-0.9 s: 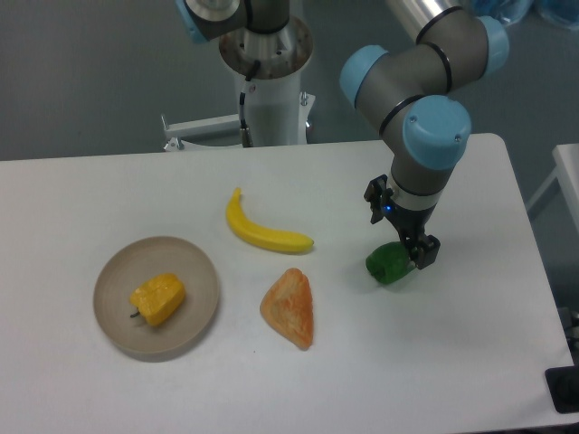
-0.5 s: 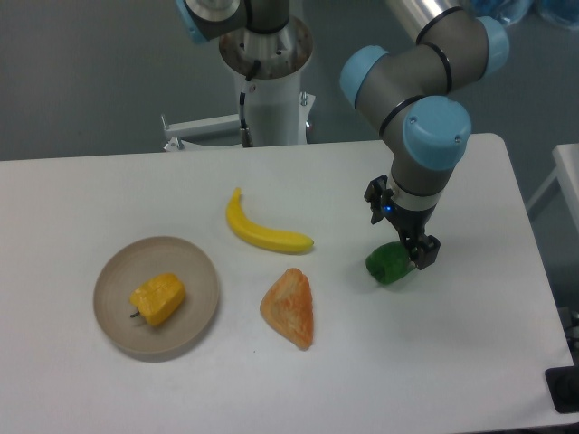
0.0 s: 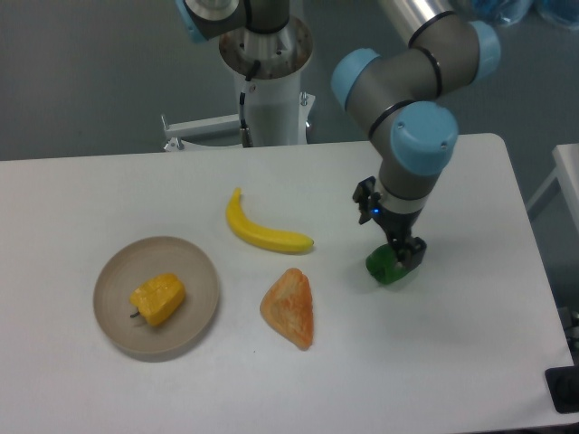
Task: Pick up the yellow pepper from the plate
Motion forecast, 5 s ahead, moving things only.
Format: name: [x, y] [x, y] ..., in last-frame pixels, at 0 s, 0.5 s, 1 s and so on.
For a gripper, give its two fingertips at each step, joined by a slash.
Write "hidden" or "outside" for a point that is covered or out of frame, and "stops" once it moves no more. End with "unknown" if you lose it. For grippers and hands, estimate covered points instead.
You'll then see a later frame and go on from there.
yellow pepper: [158, 299] [158, 299] [158, 299] [157, 299] [156, 298] [156, 295] [157, 295] [160, 294] [192, 291] [224, 287] [295, 265]
gripper: [399, 262]/[369, 222] [323, 268]/[291, 231] [252, 292]/[214, 261] [198, 311]/[163, 281] [179, 309]/[145, 279] [175, 307]/[141, 277] [170, 305]/[134, 277] [175, 303]/[139, 280] [165, 298]/[153, 290] [217, 294]/[203, 286] [307, 269]/[294, 261]

